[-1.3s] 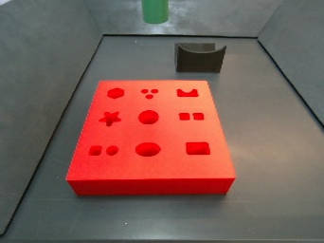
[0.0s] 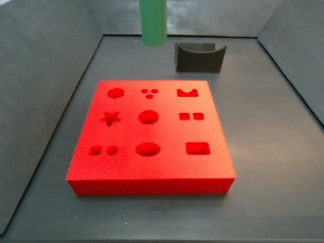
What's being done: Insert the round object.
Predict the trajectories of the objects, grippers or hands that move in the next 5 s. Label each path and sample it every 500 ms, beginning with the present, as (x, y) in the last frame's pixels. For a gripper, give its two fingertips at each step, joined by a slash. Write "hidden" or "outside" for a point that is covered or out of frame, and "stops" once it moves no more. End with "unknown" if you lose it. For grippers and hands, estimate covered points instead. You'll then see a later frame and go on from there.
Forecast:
green cylindrical peg: (153, 13) (149, 23) (149, 31) (146, 51) (145, 70) (149, 82) (151, 87) (149, 89) (149, 90) (148, 92) (148, 94)
gripper: outside outside (157, 15)/(140, 8) (153, 49)/(138, 38) (152, 74)/(138, 63) (152, 81)/(139, 69) (156, 89)/(143, 77) (156, 88)/(143, 76) (153, 89)/(141, 77) (150, 92)/(138, 80) (156, 96)/(143, 85)

